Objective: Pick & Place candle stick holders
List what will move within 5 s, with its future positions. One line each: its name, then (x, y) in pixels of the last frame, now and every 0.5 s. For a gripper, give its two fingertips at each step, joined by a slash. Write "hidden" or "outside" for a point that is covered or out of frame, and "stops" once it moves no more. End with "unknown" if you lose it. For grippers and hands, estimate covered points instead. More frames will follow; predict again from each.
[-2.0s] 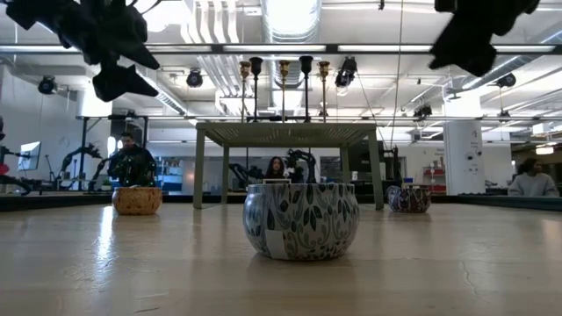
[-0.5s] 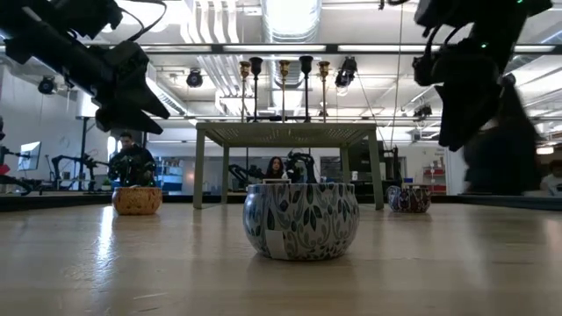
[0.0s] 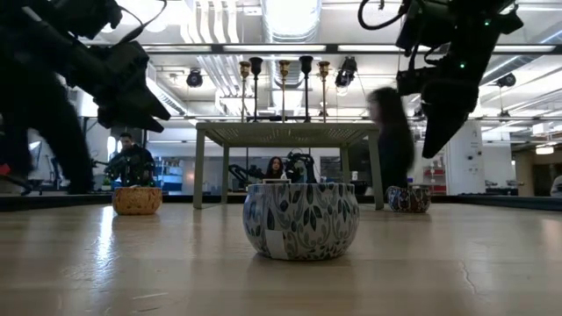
dark patterned candle tin: (409, 199) (409, 199) (409, 199) (409, 199) (408, 200) (408, 200) (409, 200) (409, 200) (411, 197) (414, 192) (405, 155)
robot's right gripper: (425, 158)/(429, 158) (419, 173)/(416, 170) (408, 192)/(407, 186) (407, 201)/(408, 192) (408, 217)/(408, 210) (401, 205)/(401, 203) (405, 211)/(405, 208) (407, 215)/(408, 213) (408, 214)/(409, 212) (415, 209)/(415, 207) (405, 166)/(407, 168)

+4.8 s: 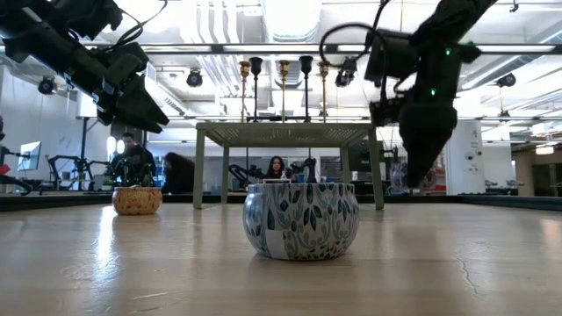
dark patterned candle tin: (413, 176) (394, 124) (380, 92) (371, 92) (354, 101) (351, 105) (348, 108) (345, 112) (344, 116) stops
robot's right gripper: (410, 189)/(411, 190) (394, 126)/(396, 133) (374, 92)/(377, 101) (365, 96)/(369, 106) (350, 105)/(350, 112) (343, 109)/(352, 116) (343, 119)/(352, 125) (339, 117)/(348, 124) (338, 124)/(347, 130) stops

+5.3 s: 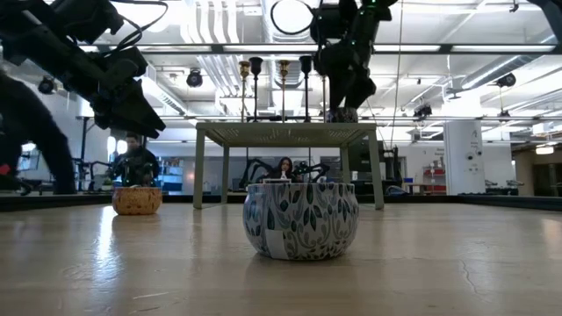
robot's left gripper: (156, 132)/(162, 123) (156, 132)/(162, 123) (160, 127)/(165, 117) (164, 124)/(169, 112) (162, 125)/(167, 115) (163, 125)/(168, 114) (161, 129)/(165, 119) stops
robot's right gripper: (333, 111)/(345, 120) (346, 73)/(357, 88) (360, 5)/(362, 31) outside/(333, 32) (348, 85)/(336, 131) (301, 60)/(290, 123) (295, 90)/(283, 139) (315, 151)/(297, 177) (301, 162)/(287, 188) (321, 215)/(302, 222) (311, 236)/(298, 238)

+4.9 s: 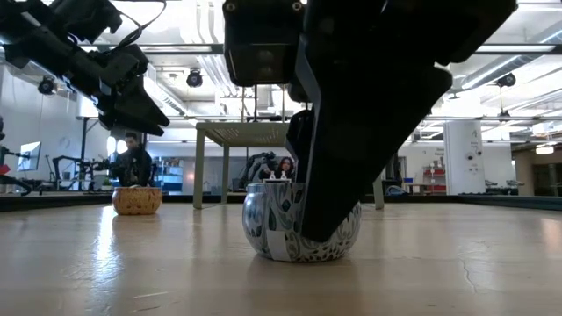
white and blue leaf-patterned candle tin: (302, 222) (307, 189) (311, 156) (312, 123) (298, 91) (284, 79) (279, 84) (282, 91) (281, 95) (278, 106) (278, 103)
robot's right gripper: (311, 236)/(298, 238) (288, 244)/(287, 242) (330, 211)/(322, 213) (313, 118)/(313, 138) (288, 83)/(301, 103) (274, 74)/(290, 95) (264, 71)/(282, 91) (270, 94)/(288, 109) (271, 84)/(288, 97) (268, 107)/(287, 115) (269, 105)/(291, 113)

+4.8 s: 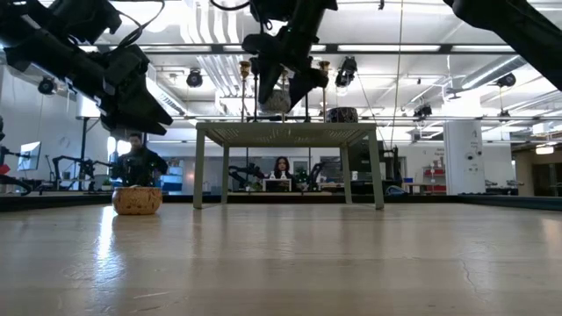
white and blue leaf-patterned candle tin: (276, 102) (281, 105) (284, 108) (286, 112) stops
robot's right gripper: (264, 102)/(285, 111) (271, 106)/(293, 114) (271, 107)/(294, 115) (273, 113)/(297, 121) (274, 118)/(298, 125) (274, 119)/(298, 126) (271, 118)/(300, 127) (271, 118)/(300, 127) (270, 115)/(300, 125) (273, 108)/(303, 118) (278, 67)/(307, 83)

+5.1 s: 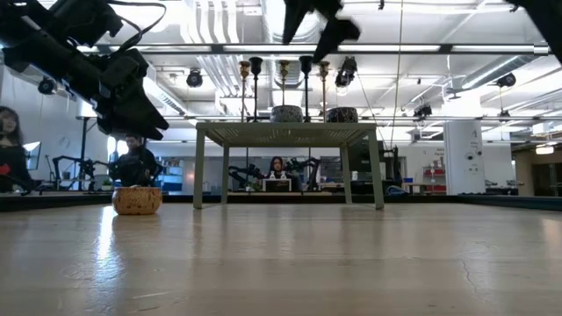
orange patterned candle tin: (137, 200) (137, 200) (137, 200) (137, 200) (137, 200) (137, 200) (136, 201) (136, 201) (136, 201) (154, 170) (177, 130)
robot's left gripper: (160, 133)/(165, 122) (167, 117)/(166, 99) (137, 113)/(128, 84) (138, 151)/(127, 126) (140, 164)/(121, 155) (141, 189)/(121, 185) (134, 214)/(116, 212) (138, 213)/(124, 211) (139, 214)/(129, 214) (113, 206)/(101, 205) (144, 150)/(144, 138)
robot's right gripper: (284, 50)/(311, 68) outside (407, 11)/(419, 23) (431, 47)/(440, 56) (429, 75)/(436, 83) (433, 92)/(440, 95) (433, 91)/(440, 95) (432, 91)/(439, 94) stops

